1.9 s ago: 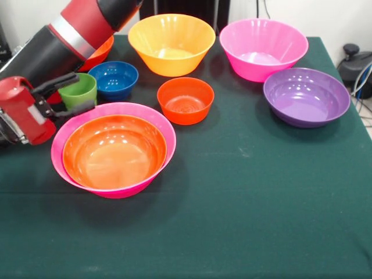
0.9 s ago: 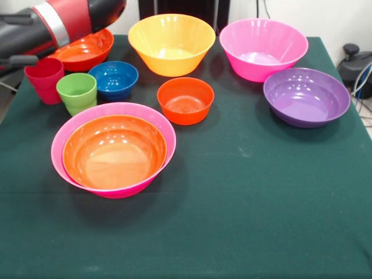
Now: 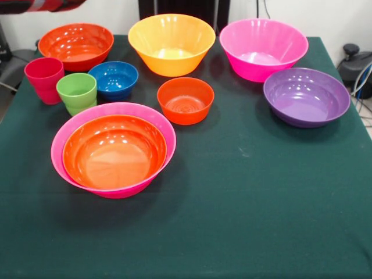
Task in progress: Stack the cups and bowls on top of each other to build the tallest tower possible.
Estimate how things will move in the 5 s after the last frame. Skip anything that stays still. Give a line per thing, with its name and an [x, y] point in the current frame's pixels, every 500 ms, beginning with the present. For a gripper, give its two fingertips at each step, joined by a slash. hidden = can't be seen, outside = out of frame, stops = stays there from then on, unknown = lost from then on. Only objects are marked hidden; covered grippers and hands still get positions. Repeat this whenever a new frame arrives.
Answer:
gripper: outside outside outside outside [220, 25]/[192, 38] [224, 56]/[199, 63] [220, 64]/[197, 67] [215, 63]/[196, 63] [209, 64]/[194, 61] [208, 64]/[194, 61] [207, 57]/[194, 54]

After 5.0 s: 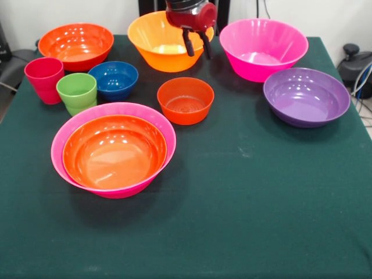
gripper: [207, 58]/[194, 55] [204, 48]/[192, 44] [199, 52]/[189, 48] [208, 57]/[198, 54] [206, 58]/[196, 55] [199, 57]/[190, 54] [193, 52]/[184, 49] [194, 50]/[184, 48] [203, 50]/[193, 48] [198, 49]/[198, 49] [198, 49]/[198, 49]

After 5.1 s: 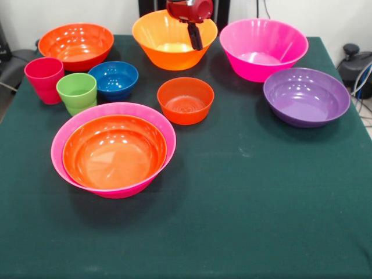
gripper: [198, 49]/[198, 49] [203, 50]/[192, 47] [204, 50]/[193, 47] [208, 50]/[197, 47] [214, 51]/[203, 47] [213, 52]/[202, 48] [212, 52]/[201, 48] [209, 52]/[199, 49] stops

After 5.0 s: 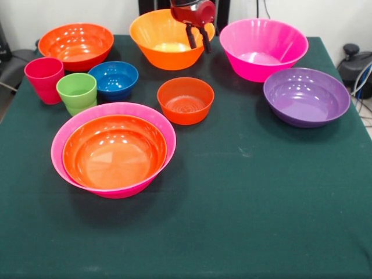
large yellow-orange bowl: [172, 38] [172, 38] [171, 38] [170, 39] [167, 45] [164, 48] [159, 28] [165, 12] [204, 20] [253, 27] [343, 44]
gripper: [206, 52]/[196, 49] [205, 52]/[194, 49] [200, 50]/[198, 50] [194, 50]/[193, 49] [183, 36]/[182, 36] [178, 19]/[178, 19] outside outside outside outside outside

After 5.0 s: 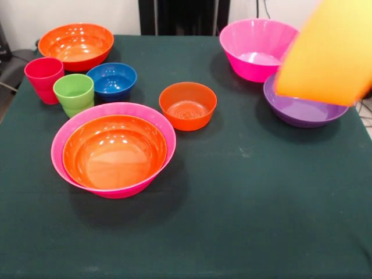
large yellow-orange bowl: [343, 44] [370, 80] [322, 139] [322, 169] [330, 188] [328, 214] [332, 232] [339, 228] [330, 209] [305, 191] [307, 186]
gripper: outside outside [368, 47]/[368, 47] [343, 92]/[343, 92] outside [369, 111]/[369, 111] [357, 147]/[357, 147] [367, 151]/[367, 151] [357, 140]/[357, 140] [323, 131]/[323, 131] [324, 124]/[324, 124]

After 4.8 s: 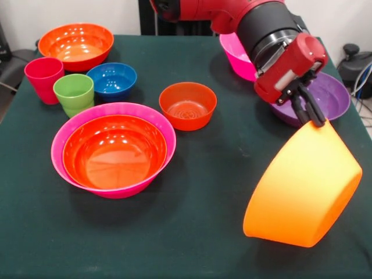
large yellow-orange bowl: [302, 186] [315, 187] [329, 175] [330, 167] [323, 170] [320, 175] [326, 178] [329, 180] [333, 181] [335, 174] [323, 168]
gripper: [317, 125]/[317, 125] [338, 124]/[338, 124] [352, 113]/[352, 113] [355, 99]/[355, 99] [344, 107]/[344, 107] [340, 115]/[340, 115] [342, 117]/[342, 117] [345, 120]/[345, 120] [349, 120]/[349, 120] [350, 113]/[350, 113] [327, 106]/[327, 106]

